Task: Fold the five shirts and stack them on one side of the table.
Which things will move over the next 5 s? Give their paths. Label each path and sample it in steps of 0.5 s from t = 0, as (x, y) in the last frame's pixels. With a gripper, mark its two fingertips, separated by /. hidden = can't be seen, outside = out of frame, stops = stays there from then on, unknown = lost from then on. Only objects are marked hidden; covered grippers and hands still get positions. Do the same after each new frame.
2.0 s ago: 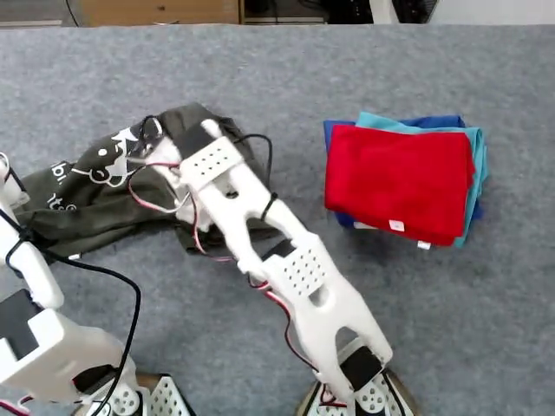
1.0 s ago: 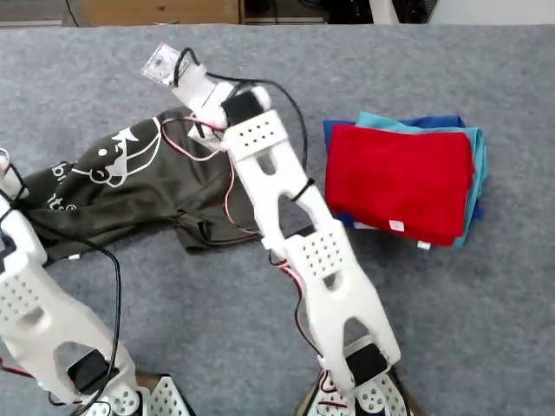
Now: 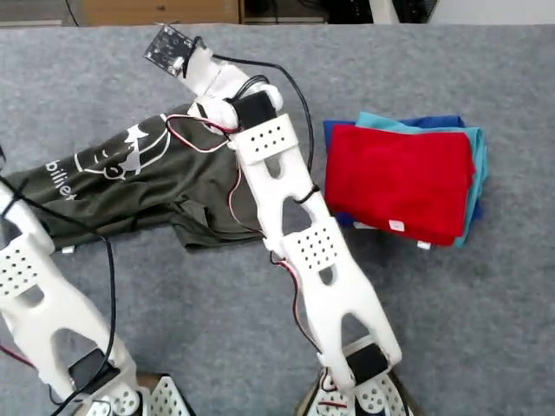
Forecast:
dark olive printed shirt: (146, 184) (146, 184) (146, 184) (146, 185) (147, 185) (147, 185) (145, 183) (142, 182) (139, 181) (137, 178) (135, 177)
left gripper: (5, 215)/(17, 199) (19, 224)/(36, 201) (26, 242)/(40, 228) (31, 250)/(40, 241) (36, 247)/(44, 240) (41, 245)/(48, 239) (34, 232)/(41, 227) (25, 216)/(31, 212) (16, 201)/(21, 197) (11, 190)/(17, 187) (10, 189)/(15, 185)
right gripper: (222, 142)/(229, 137) (227, 153)/(234, 147) (237, 166)/(244, 161) (240, 167)/(247, 161) (240, 161)/(247, 156) (241, 155)/(248, 150) (241, 153)/(248, 148) (240, 152)/(247, 147) (239, 151)/(246, 146) stops

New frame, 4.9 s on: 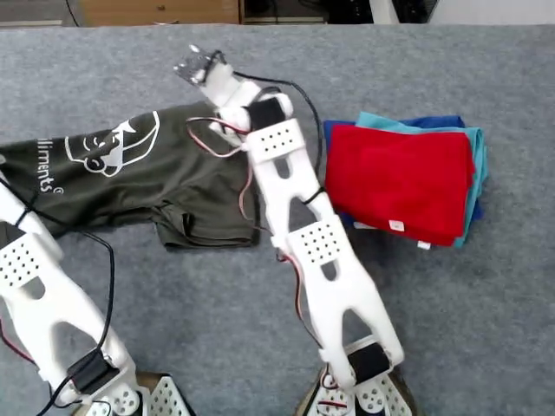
dark olive printed shirt: (135, 178) (134, 177) (126, 174) (124, 175) (124, 175) (124, 175) (124, 175) (124, 174) (127, 182) stops
right gripper: (239, 151)/(246, 146) (220, 161)/(227, 156) (238, 161)/(245, 156) (191, 192)/(197, 180) (172, 228)/(177, 211) (172, 242)/(175, 227) (168, 239)/(170, 232) (171, 226)/(172, 221) (173, 213)/(175, 207) (172, 186)/(174, 181) (186, 164)/(187, 157)

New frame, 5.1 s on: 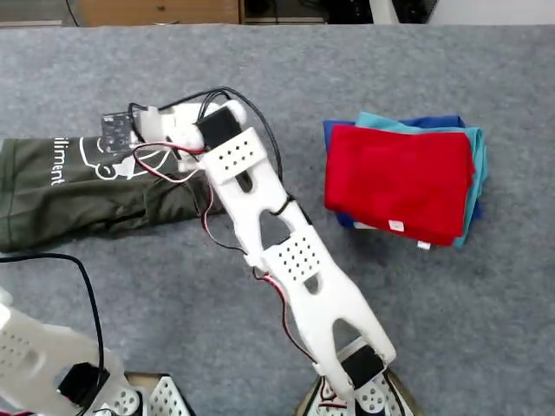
dark olive printed shirt: (123, 182) (123, 182) (123, 181) (123, 181) (123, 181) (123, 181) (121, 179) (120, 179) (144, 176) (174, 172) (183, 175)
left gripper: outside outside outside outside outside (0, 227)/(9, 206) (1, 210)/(8, 197) (5, 201)/(10, 195) (88, 182)/(94, 179) (191, 160)/(198, 160) (220, 163)/(234, 163)
right gripper: (189, 159)/(191, 153) (198, 171)/(202, 162) (206, 182)/(213, 172) (210, 158)/(217, 149) (232, 163)/(239, 156) (240, 164)/(247, 157) (241, 165)/(248, 158) (241, 165)/(248, 158) (279, 139)/(286, 133) (325, 107)/(334, 102) (334, 101)/(342, 95)

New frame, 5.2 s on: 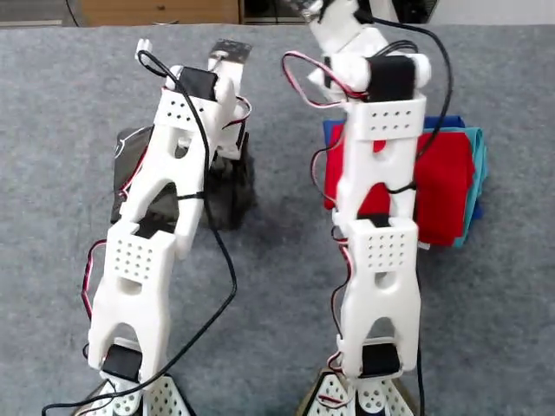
dark olive printed shirt: (184, 177) (182, 178) (182, 178) (184, 175) (184, 175) (182, 175) (185, 171) (195, 168) (210, 135) (282, 122) (389, 134)
left gripper: (220, 165)/(239, 165) (161, 166)/(177, 164) (114, 166)/(128, 163) (112, 161)/(128, 157) (110, 163)/(126, 158) (120, 171)/(137, 167) (140, 162)/(155, 158) (156, 158)/(165, 156) (170, 128)/(177, 126) (237, 118)/(244, 117) (340, 137)/(347, 137)
right gripper: (333, 101)/(342, 95) (267, 153)/(277, 146) (224, 196)/(234, 187) (245, 190)/(258, 181) (242, 192)/(256, 184) (228, 204)/(244, 199) (215, 198)/(228, 197) (221, 190)/(229, 188) (247, 149)/(254, 147) (325, 142)/(332, 142) (430, 171)/(437, 172)

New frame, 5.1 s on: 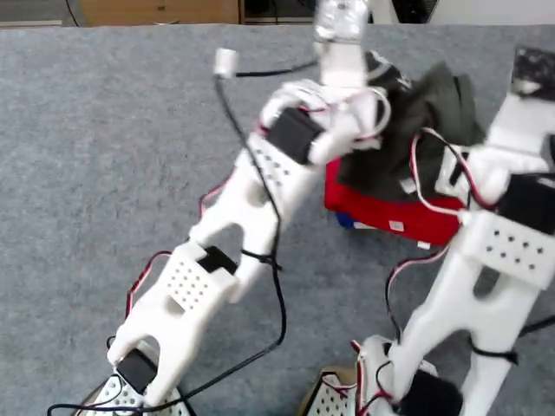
dark olive printed shirt: (411, 137) (408, 150) (400, 160) (397, 165) stops
left gripper: (361, 140)/(368, 140) (323, 132)/(335, 130) (278, 119)/(296, 115) (225, 151)/(243, 146) (167, 213)/(180, 208) (128, 257)/(137, 253) (122, 279)/(129, 276) (115, 287)/(122, 283) (111, 289)/(118, 286) stops
right gripper: (451, 177)/(458, 179) (444, 195)/(454, 196) (434, 210)/(448, 211) (406, 231)/(419, 230) (365, 256)/(375, 252) (339, 272)/(347, 267) (336, 280)/(345, 277) stops

